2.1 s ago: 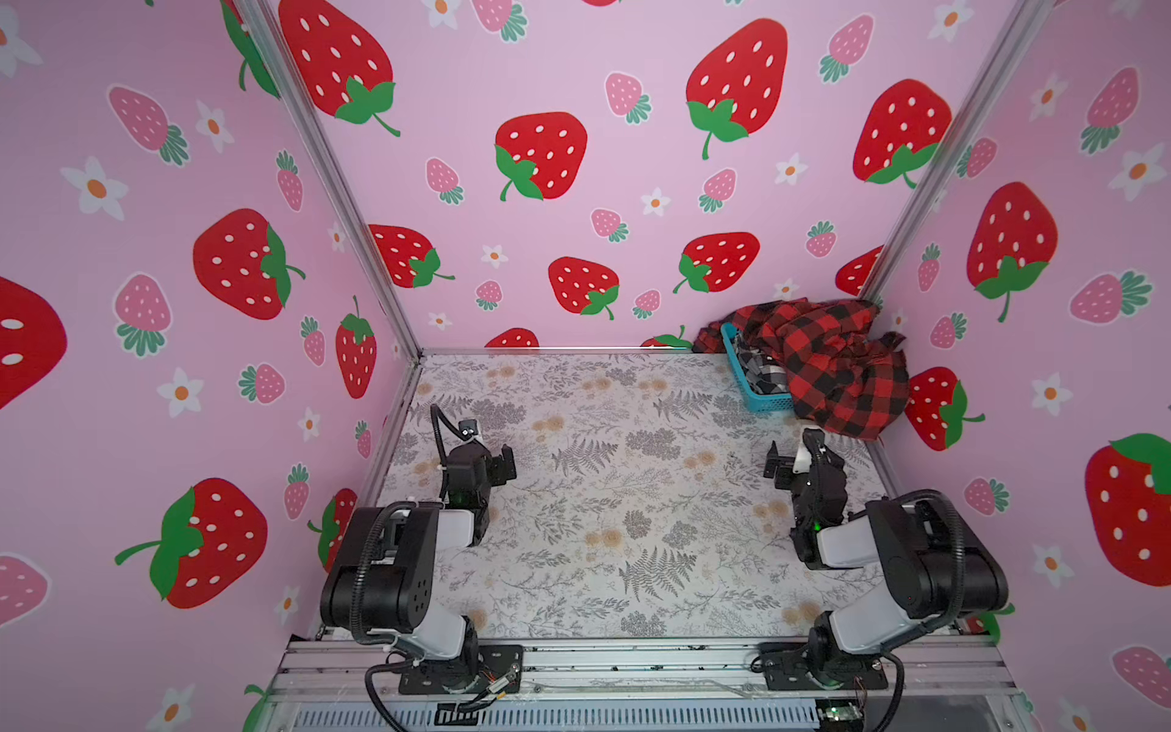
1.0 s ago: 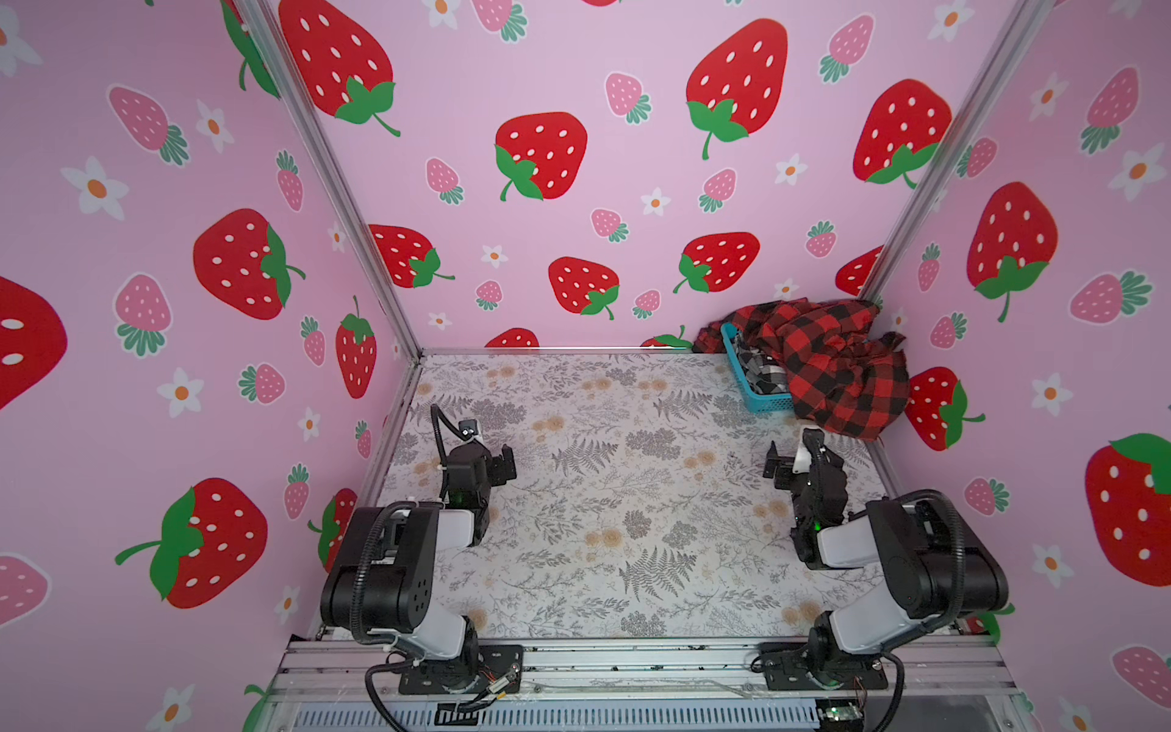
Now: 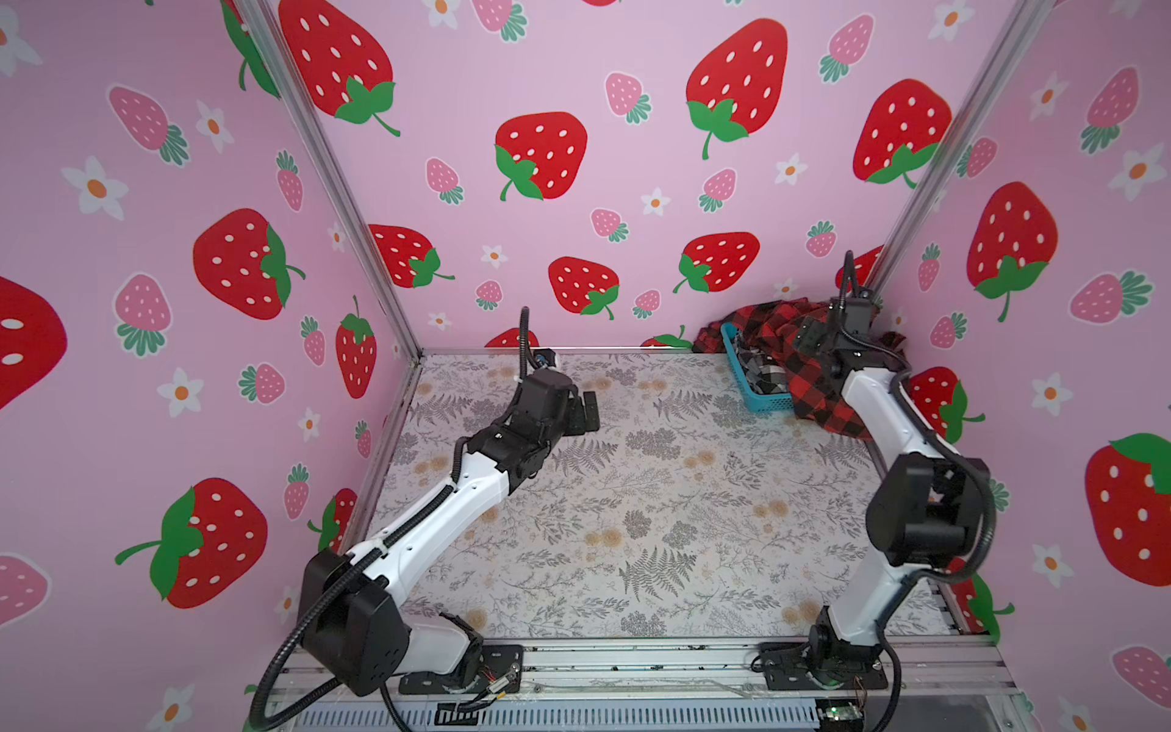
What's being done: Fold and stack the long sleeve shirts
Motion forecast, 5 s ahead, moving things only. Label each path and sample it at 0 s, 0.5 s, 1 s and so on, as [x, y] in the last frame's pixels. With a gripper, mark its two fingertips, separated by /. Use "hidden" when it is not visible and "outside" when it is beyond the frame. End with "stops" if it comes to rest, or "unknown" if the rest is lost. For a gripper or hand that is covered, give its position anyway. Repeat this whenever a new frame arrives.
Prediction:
red and black plaid shirt: [827, 361] [827, 361] [827, 361] [827, 361] [827, 361] [822, 355] [741, 358] [638, 387] [650, 441] stops
robot's left gripper: [543, 401]/[589, 397] [550, 420]/[594, 417] [553, 417]/[595, 411] [544, 417]/[587, 408] [548, 426]/[589, 417] [547, 416]/[587, 406] [532, 415]/[571, 399] [513, 432]/[550, 412] [512, 460]/[547, 438] [527, 476]/[558, 453] [549, 479]/[580, 457]
robot's right gripper: [810, 327]/[844, 344] [803, 347]/[812, 350] [815, 324]/[815, 324] [783, 334]/[820, 343] [792, 360]/[801, 362] [820, 317]/[821, 317] [739, 261]/[740, 261] [706, 317]/[706, 317] [707, 458]/[731, 464] [701, 429]/[737, 435] [687, 480]/[698, 481]

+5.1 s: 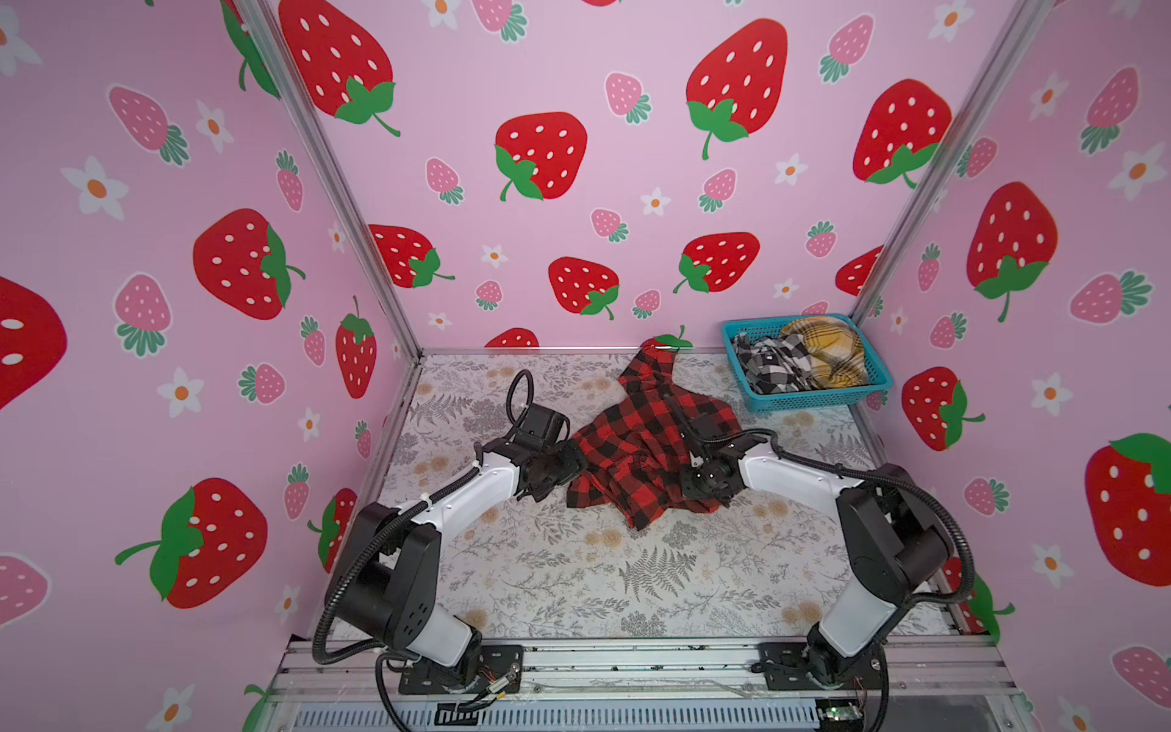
red and black plaid shirt: [651, 447] [650, 460] [653, 465] [652, 464] [636, 444] [617, 404] [617, 399] [613, 399] [625, 368] [627, 392] [620, 425]
robot's left gripper: [553, 482]/[583, 461] [563, 498]/[592, 476] [567, 530]/[602, 509] [602, 532]/[602, 532] [581, 355]/[582, 355] [588, 300]/[589, 300] [590, 288]/[590, 288] [576, 289]/[576, 289] [511, 296]/[511, 296] [481, 364]/[493, 351] [512, 510]/[541, 475]
robot's right gripper: [685, 489]/[694, 490] [642, 499]/[661, 498] [712, 454]/[735, 459] [725, 482]/[749, 489] [718, 452]/[746, 464] [665, 467]/[694, 469] [571, 484]/[608, 478] [601, 474]/[601, 474] [764, 366]/[765, 366] [759, 403]/[759, 403] [733, 509]/[734, 509]

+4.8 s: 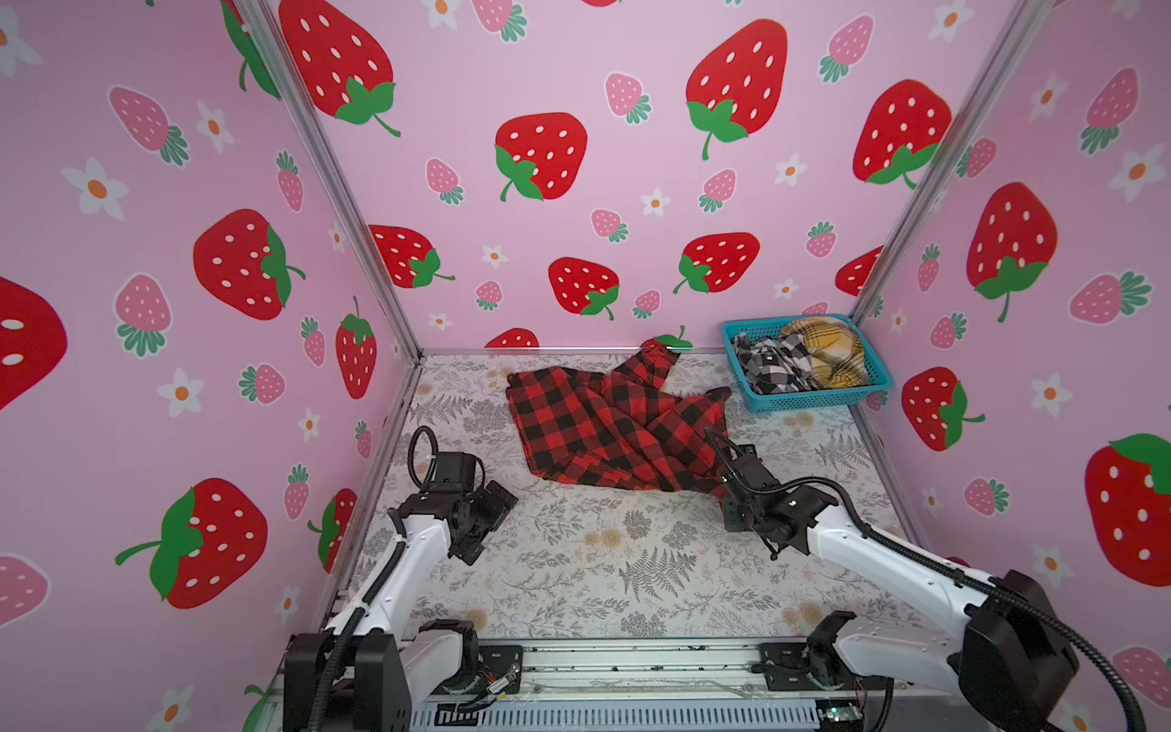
red and black plaid shirt: [620, 425] [620, 425] [620, 425] [620, 425] [620, 425] [620, 425] [623, 428] [602, 451] [598, 459] [601, 453] [605, 407]
robot's left gripper: [483, 543]/[511, 503] [556, 465]/[575, 446] [572, 441]/[588, 430] [573, 453]/[586, 445] [583, 452]/[587, 449] [584, 455]/[586, 454] [560, 424]/[561, 424] [473, 513]/[473, 513] [481, 505]/[481, 505] [499, 510]/[499, 510] [521, 427]/[521, 427]
robot's right gripper: [741, 504]/[741, 504] [730, 512]/[731, 512] [726, 509]/[726, 509] [725, 509]/[725, 509] [725, 508]/[725, 508] [723, 505]/[724, 505] [721, 491]/[749, 494] [730, 491]/[762, 497] [745, 500]/[774, 508] [738, 484]/[738, 484] [704, 427]/[705, 427]

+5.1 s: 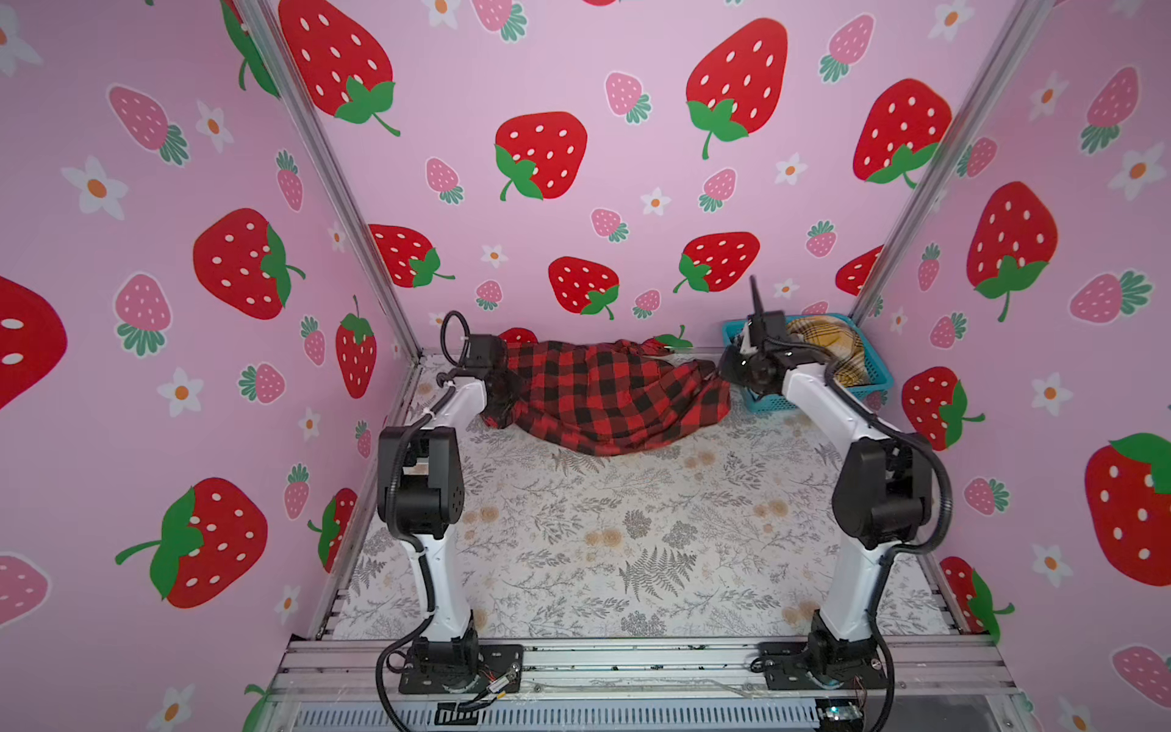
red and black plaid shirt: [606, 392] [596, 410] [595, 446] [606, 452] [611, 435] [600, 444] [595, 457] [597, 441] stops
robot's left gripper: [513, 392]/[513, 392] [459, 352]/[459, 352] [484, 535]/[484, 535] [497, 488]/[497, 488] [482, 459]/[482, 459] [486, 528]/[486, 528] [486, 558]/[486, 558] [483, 514]/[483, 514] [486, 474]/[486, 474] [471, 484]/[488, 464] [501, 499]/[513, 487]
robot's right gripper: [727, 365]/[727, 365] [809, 319]/[810, 319] [782, 488]/[783, 489] [777, 497]/[777, 497] [789, 447]/[790, 447] [775, 428]/[775, 428] [790, 501]/[790, 501] [755, 400]/[755, 400] [720, 366]/[720, 366] [699, 345]/[722, 349] [723, 384]/[751, 388]

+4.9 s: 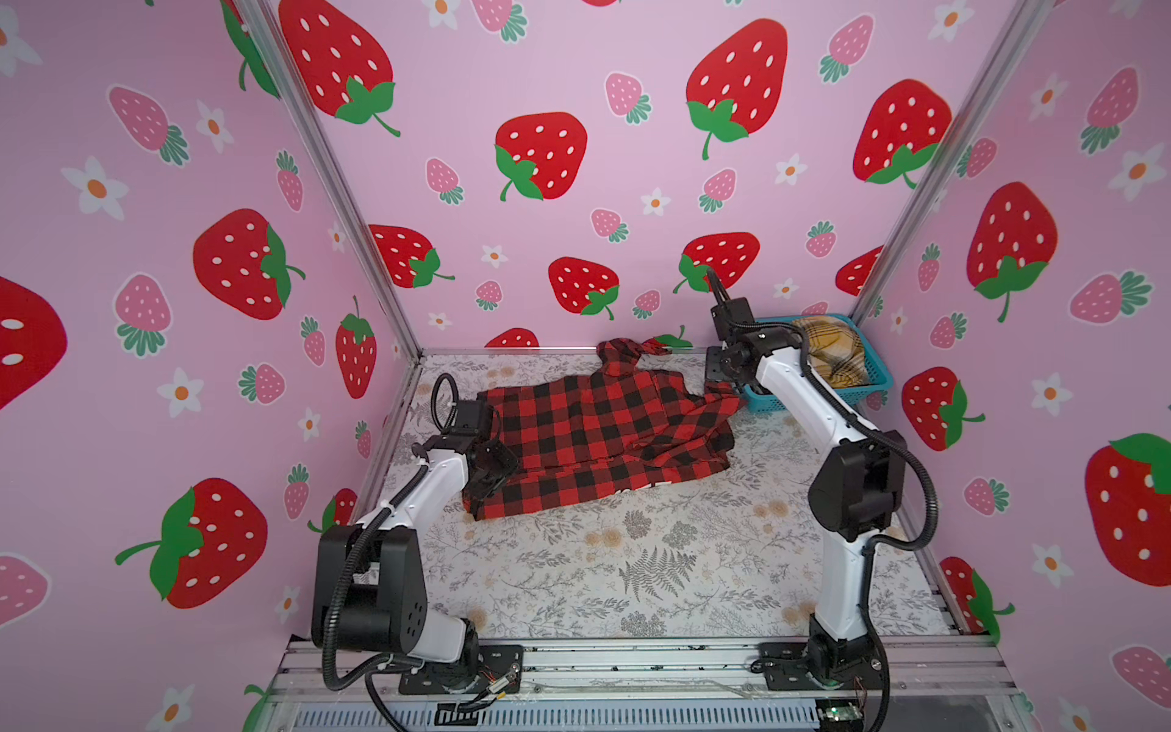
robot's left gripper: [500, 483]/[512, 470] [502, 507]/[510, 499] [502, 506]/[508, 500] [495, 503]/[499, 498] [493, 502]/[497, 498] [492, 502]/[498, 496] [510, 470]/[529, 455] [601, 412]/[624, 404] [613, 421]/[623, 420] [567, 431]/[580, 427] [605, 383]/[633, 382]
robot's right gripper: [717, 367]/[744, 371] [732, 391]/[752, 397] [720, 394]/[742, 401] [724, 417]/[746, 425] [719, 392]/[719, 392] [617, 400]/[634, 402] [626, 424]/[644, 424] [676, 445]/[685, 447] [684, 460]/[689, 462] stops

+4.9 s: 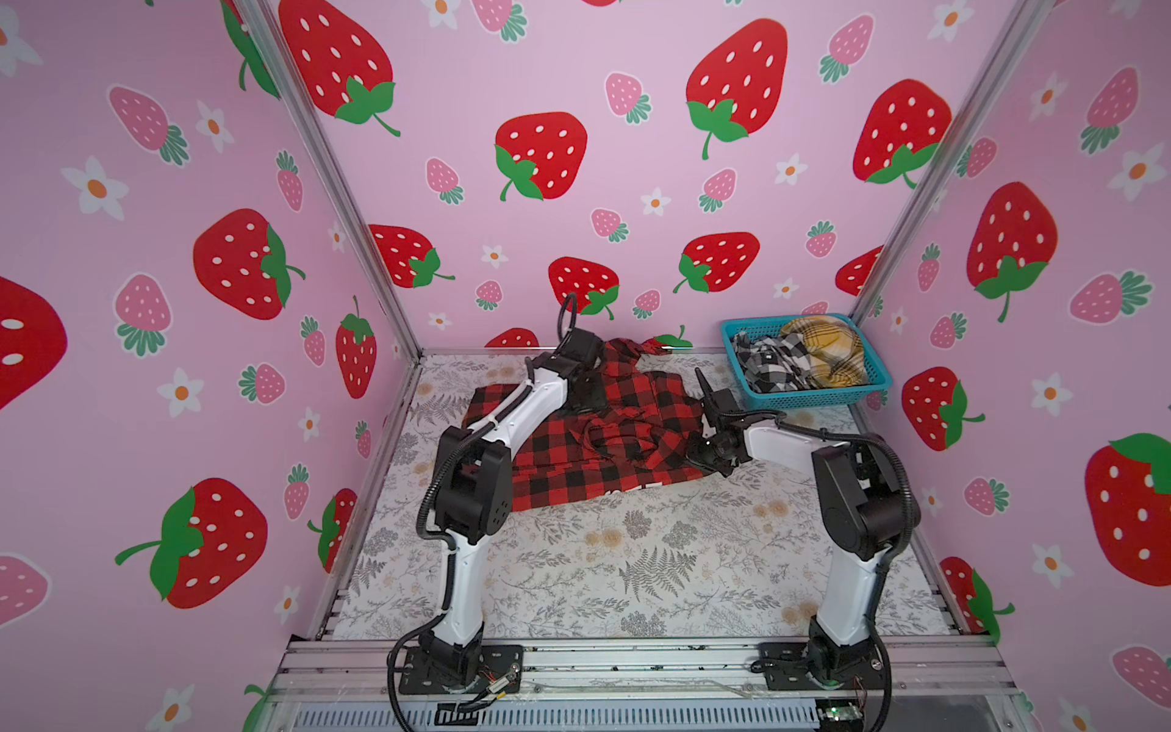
robot's left gripper: [575, 406]/[601, 401] [622, 409]/[649, 417] [626, 405]/[630, 406] [617, 361]/[618, 361] [627, 383]/[627, 383] [633, 384]/[633, 384] [632, 387]/[632, 387] [633, 384]/[633, 384] [634, 383]/[634, 383] [581, 371]/[597, 362] [516, 449]/[538, 429]
robot's right gripper: [689, 462]/[690, 462] [689, 461]/[690, 462] [690, 462]/[690, 462] [686, 434]/[705, 442] [667, 386]/[689, 390] [641, 384]/[653, 386] [640, 386]/[654, 389] [642, 388]/[655, 388] [647, 392]/[647, 392] [657, 324]/[657, 324] [581, 432]/[584, 432]

